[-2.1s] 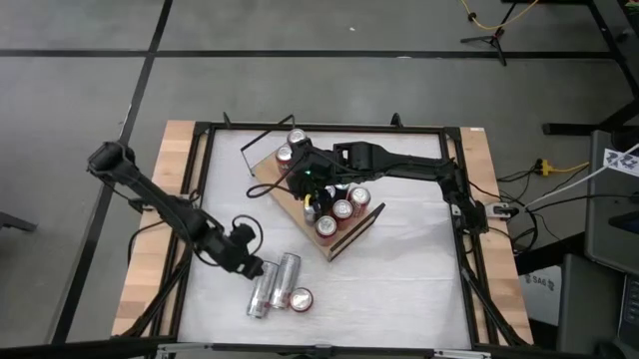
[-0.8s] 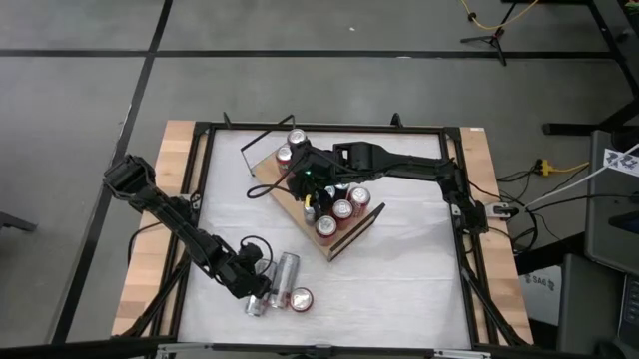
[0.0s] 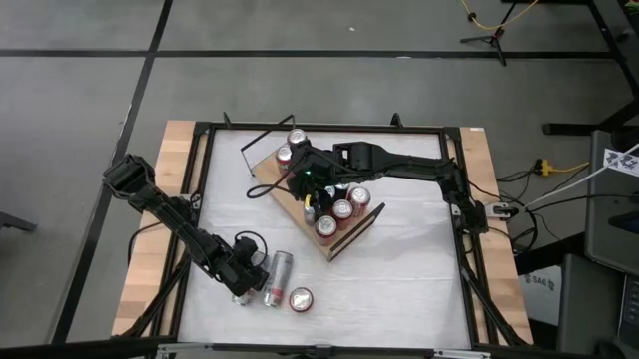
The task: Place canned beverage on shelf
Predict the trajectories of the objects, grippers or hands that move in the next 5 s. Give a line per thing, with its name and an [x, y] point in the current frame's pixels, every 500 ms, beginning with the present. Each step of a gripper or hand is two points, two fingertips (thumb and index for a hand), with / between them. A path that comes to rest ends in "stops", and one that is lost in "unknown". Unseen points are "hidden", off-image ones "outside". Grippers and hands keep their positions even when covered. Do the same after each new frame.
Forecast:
silver beverage can: [249, 278] [258, 256] [266, 234] [269, 232] [255, 242] [249, 241] [253, 237] [258, 237] [261, 237] stops
silver beverage can: [278, 279] [281, 280] [284, 281] [284, 281] [280, 279] [273, 277] [267, 275] [260, 273] [251, 270] [240, 267] [228, 264]
passerby's hand: outside outside outside outside outside outside outside [92, 82]/[104, 92] [69, 149]/[79, 159] [46, 216]/[54, 225] outside
robot's left gripper: [250, 270]/[261, 276] [261, 253]/[272, 260] [272, 222]/[281, 233] [276, 217]/[281, 233] [266, 234]/[262, 252] [257, 231]/[251, 249] [264, 228]/[260, 245] [268, 227]/[264, 243] stops
robot's right gripper: [299, 191]/[290, 167] [300, 189]/[291, 164] [306, 190]/[297, 166] [306, 200]/[292, 178] [287, 209]/[271, 186] [279, 222]/[260, 198] [281, 226]/[261, 203] [276, 230]/[257, 208] [279, 238]/[259, 218] stops

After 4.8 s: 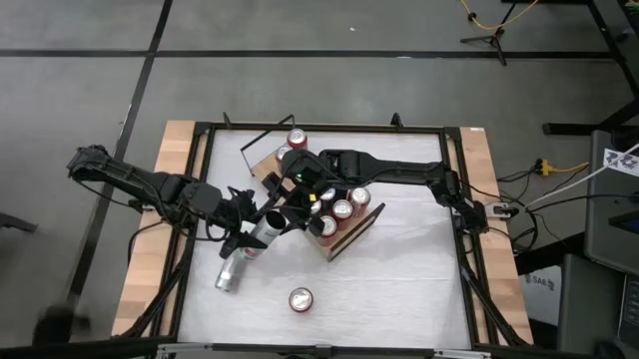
silver beverage can: [263, 235] [263, 235] [263, 234] [263, 233] [266, 231] [271, 222] [280, 206] [291, 187] [294, 182] stops
silver beverage can: [234, 265] [220, 262] [211, 259] [204, 256] stops
robot's left gripper: [272, 228]/[268, 243] [273, 226]/[269, 242] [273, 224]/[270, 239] [274, 222]/[270, 239] [273, 220]/[268, 242] [258, 221]/[257, 243] [258, 208]/[261, 229] [258, 197]/[264, 218] [260, 182]/[271, 202] [271, 187]/[283, 207] [273, 189]/[285, 208]
robot's right gripper: [277, 234]/[263, 219] [279, 238]/[259, 218] [275, 235]/[260, 219] [275, 235]/[261, 219] [276, 234]/[262, 219] [280, 225]/[268, 209] [279, 207]/[272, 189] [293, 188]/[290, 171] [300, 187]/[296, 169] stops

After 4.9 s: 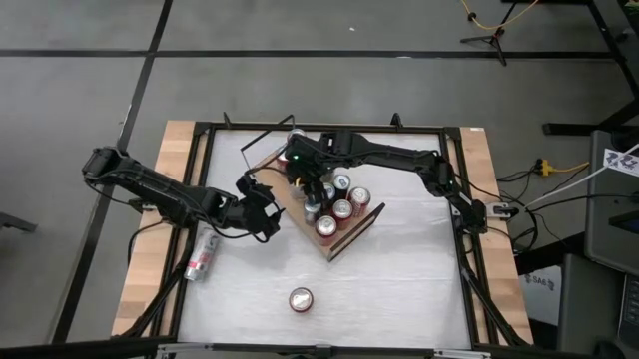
passerby's hand: outside outside outside outside outside outside outside outside outside [21, 300]/[34, 284] [73, 134]/[87, 126]
robot's left gripper: [273, 188]/[285, 208] [273, 189]/[285, 208] [273, 189]/[285, 208] [275, 187]/[287, 207] [274, 178]/[288, 196] [275, 174]/[290, 191] [274, 173]/[289, 189] [272, 168]/[288, 183] [270, 162]/[287, 177] [269, 162]/[285, 177] [271, 167]/[287, 182]
robot's right gripper: [301, 189]/[297, 172] [298, 188]/[294, 171] [298, 190]/[293, 169] [300, 184]/[296, 163] [318, 170]/[314, 147] [308, 164]/[305, 141] [305, 166]/[302, 145] [306, 171]/[302, 150] [305, 177]/[300, 156] [307, 170]/[303, 149] [306, 161]/[302, 139]

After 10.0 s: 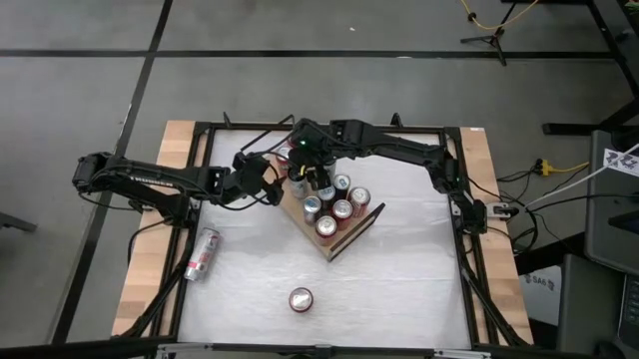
robot's left gripper: [271, 162]/[287, 177] [270, 158]/[286, 173] [267, 167]/[283, 182] [270, 163]/[287, 177] [281, 167]/[297, 180] [279, 169]/[296, 183] [284, 173]/[300, 187] [286, 169]/[302, 182] [270, 173]/[284, 187] [223, 220]/[240, 228] [198, 241]/[219, 248]

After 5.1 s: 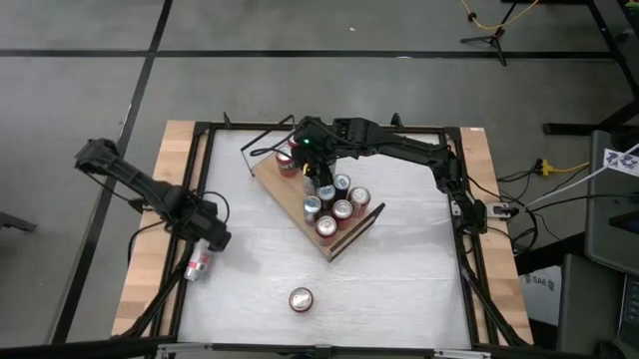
silver beverage can: [202, 255] [202, 255] [202, 255] [202, 255] [207, 255] [228, 240] [259, 203] [277, 188] [284, 188] [290, 187] [292, 187]
robot's left gripper: [196, 242]/[217, 249] [194, 243]/[216, 251] [197, 247]/[219, 254] [197, 245]/[218, 253] [203, 245]/[217, 251] [224, 231]/[238, 235] [260, 199]/[271, 206] [275, 180]/[288, 188] [281, 184]/[294, 191] [290, 181]/[303, 190] [285, 181]/[298, 190]
robot's right gripper: [305, 167]/[301, 145] [303, 173]/[299, 151] [303, 173]/[298, 151] [303, 173]/[298, 151] [304, 173]/[299, 152] [307, 166]/[303, 143] [313, 156]/[310, 132] [315, 157]/[311, 133] [314, 161]/[310, 137] [313, 168]/[307, 144] [313, 168]/[307, 144]

